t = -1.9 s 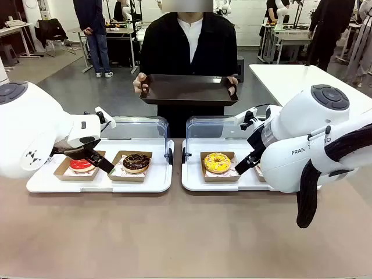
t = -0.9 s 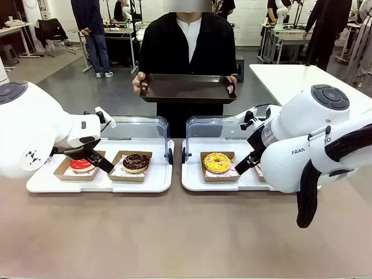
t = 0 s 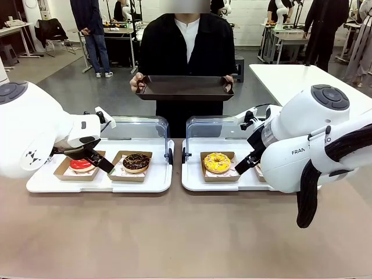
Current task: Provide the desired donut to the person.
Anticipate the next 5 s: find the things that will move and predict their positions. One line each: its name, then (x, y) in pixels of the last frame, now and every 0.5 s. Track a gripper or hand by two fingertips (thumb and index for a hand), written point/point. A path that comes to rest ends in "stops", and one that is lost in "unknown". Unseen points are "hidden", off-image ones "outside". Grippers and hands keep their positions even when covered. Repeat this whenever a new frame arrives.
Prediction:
hand on the left: (141, 76)/(143, 85) (141, 76)/(143, 84) (142, 75)/(144, 84) (142, 75)/(144, 84) (142, 75)/(144, 84) (142, 75)/(144, 84) (142, 75)/(143, 83) (142, 74)/(143, 83) (142, 73)/(142, 83) (138, 73)/(135, 86) (137, 83)/(133, 99)
robot's left gripper: (111, 172)/(93, 159) (104, 168)/(87, 153) (52, 147)/(38, 127) (47, 143)/(32, 124) (49, 142)/(40, 126) outside/(26, 85) outside/(10, 79) outside/(9, 87) outside/(12, 92) stops
robot's right gripper: (257, 159)/(238, 172) (261, 155)/(241, 169) (307, 121)/(280, 137) (321, 115)/(291, 132) (311, 111)/(286, 122) (351, 50)/(353, 45) (348, 74)/(357, 71) (354, 88)/(357, 91) (357, 87)/(360, 92) (360, 89)/(363, 93) (360, 89)/(363, 93)

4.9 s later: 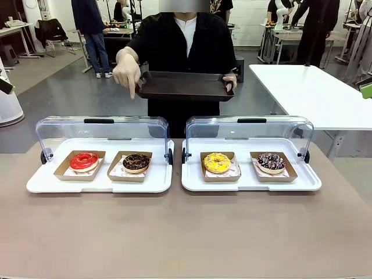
hand on the left: (137, 83)/(133, 98) (137, 86)/(134, 104) (136, 87)/(133, 106) (135, 88)/(133, 106) (139, 91)/(137, 108) stops
robot's left gripper: outside/(12, 92) outside/(12, 92) outside/(12, 92) (11, 118)/(43, 105) (74, 149)/(98, 137) (102, 173)/(117, 154) (101, 178)/(116, 159) (101, 178)/(116, 159) (102, 179)/(116, 160) (108, 183)/(119, 165) (110, 181)/(119, 163)

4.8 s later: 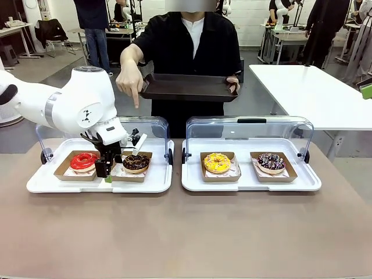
chocolate donut in cardboard box: (131, 166) (131, 166) (131, 166) (133, 165) (134, 164) (134, 164) (128, 138) (122, 112) (119, 95) (120, 95) (123, 93)
dark serving tray: (189, 88) (189, 87) (189, 87) (189, 87) (189, 87) (189, 87) (188, 88) (188, 89) (185, 93) (180, 100) (178, 104)
hand on the left: (140, 91)/(137, 108) (140, 89)/(137, 106) (140, 87)/(137, 104) (139, 88)/(136, 105) (138, 89)/(134, 106) (138, 88)/(134, 105) (141, 85)/(137, 99) (144, 81)/(141, 92) (141, 82)/(137, 88) (132, 86)/(126, 94) (125, 87)/(123, 103)
hand on the right: (227, 79)/(231, 89) (227, 78)/(231, 88) (227, 78)/(231, 88) (227, 78)/(231, 88) (227, 78)/(231, 88) (228, 78)/(231, 88) (228, 80)/(231, 89) (227, 81)/(231, 91) (227, 83)/(231, 93) (227, 87)/(231, 99) (229, 89)/(233, 102)
robot's left gripper: (109, 182)/(119, 164) (109, 181)/(119, 164) (111, 181)/(118, 168) (114, 178)/(117, 171) (116, 178)/(116, 178) (116, 177)/(116, 177) (111, 162)/(111, 162) (86, 127)/(86, 127) (95, 102)/(95, 101) stops

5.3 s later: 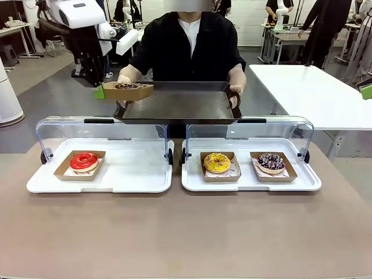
chocolate donut in cardboard box: (127, 91) (146, 85) (158, 95) (157, 93) (157, 95) (156, 94) (155, 94) (153, 94) (151, 95) (151, 93) (155, 88)
dark serving tray: (178, 103) (177, 102) (177, 102) (176, 100) (176, 99) (177, 97) (177, 97) (176, 97) (174, 98) (174, 96) (176, 91)
hand on the left: (124, 87)/(123, 104) (120, 90)/(123, 103) (117, 90)/(123, 102) (119, 89)/(123, 100) (119, 89)/(123, 99) (119, 87)/(124, 97) (121, 86)/(124, 97) (124, 85)/(123, 97) (124, 86)/(121, 98) (123, 85)/(121, 96) (128, 79)/(126, 91)
hand on the right: (230, 88)/(233, 101) (232, 89)/(233, 101) (233, 88)/(233, 102) (234, 87)/(233, 100) (233, 86)/(232, 99) (233, 85)/(233, 98) (232, 84)/(231, 97) (231, 83)/(230, 96) (229, 85)/(228, 97) (226, 83)/(227, 95) (223, 81)/(227, 91)
robot's left gripper: (100, 98)/(100, 98) (124, 90)/(124, 89) (138, 100)/(138, 100) (138, 98)/(138, 98) (135, 103)/(141, 94) (135, 101)/(141, 91) (134, 100)/(141, 88) (126, 86)/(134, 75) (72, 84)/(85, 72) (56, 99)/(69, 86) (57, 98)/(70, 85)

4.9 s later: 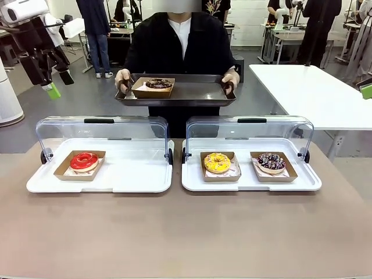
chocolate donut in cardboard box: (154, 88) (160, 91) (161, 91) (161, 90) (158, 89) (155, 87) (152, 86) (150, 85) (148, 84) stops
dark serving tray: (176, 91) (179, 93) (180, 94) (179, 93) (176, 91) (174, 90) (172, 88) (170, 87) (168, 86) (166, 87) (165, 88)
hand on the left: (127, 78)/(124, 90) (135, 83)/(135, 93) (138, 83)/(137, 93) (140, 81)/(136, 91) (139, 80)/(134, 90) (137, 79)/(131, 89) (135, 78)/(129, 88) (132, 77)/(127, 87) (130, 76)/(124, 86) (128, 76)/(122, 86) (127, 77)/(121, 87)
hand on the right: (224, 80)/(227, 91) (222, 84)/(225, 93) (221, 86)/(225, 95) (221, 86)/(224, 94) (228, 81)/(230, 91) (237, 75)/(238, 88) (246, 78)/(248, 91) (256, 86)/(260, 99) (266, 94)/(273, 107) stops
robot's left gripper: (57, 98)/(70, 85) (57, 95)/(71, 83) (10, 79)/(30, 71) outside/(17, 95) outside/(16, 102) stops

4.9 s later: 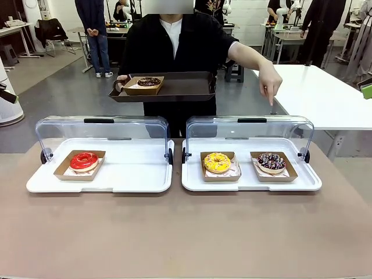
chocolate donut in cardboard box: (144, 85) (150, 85) (155, 85) (156, 85) stops
dark serving tray: (164, 88) (170, 87) (174, 87) stops
hand on the left: (126, 77)/(120, 87) (132, 76)/(126, 87) (135, 76)/(130, 86) (137, 75)/(131, 86) (139, 75)/(133, 85) stops
hand on the right: (264, 95)/(271, 106) (269, 95)/(277, 105) (273, 96)/(280, 105) (273, 96)/(279, 107) (273, 96)/(279, 108) (272, 97)/(279, 109) (272, 97)/(279, 110) (272, 98)/(279, 110) (271, 98)/(278, 110) stops
robot's right gripper: (360, 89)/(363, 94) (360, 89)/(363, 94) (360, 89)/(363, 94) (360, 89)/(363, 94) (360, 89)/(363, 94) (360, 89)/(363, 94) (357, 95)/(359, 102) (324, 112)/(326, 125) (306, 133)/(307, 148) (308, 127)/(308, 144) (293, 138)/(296, 160)

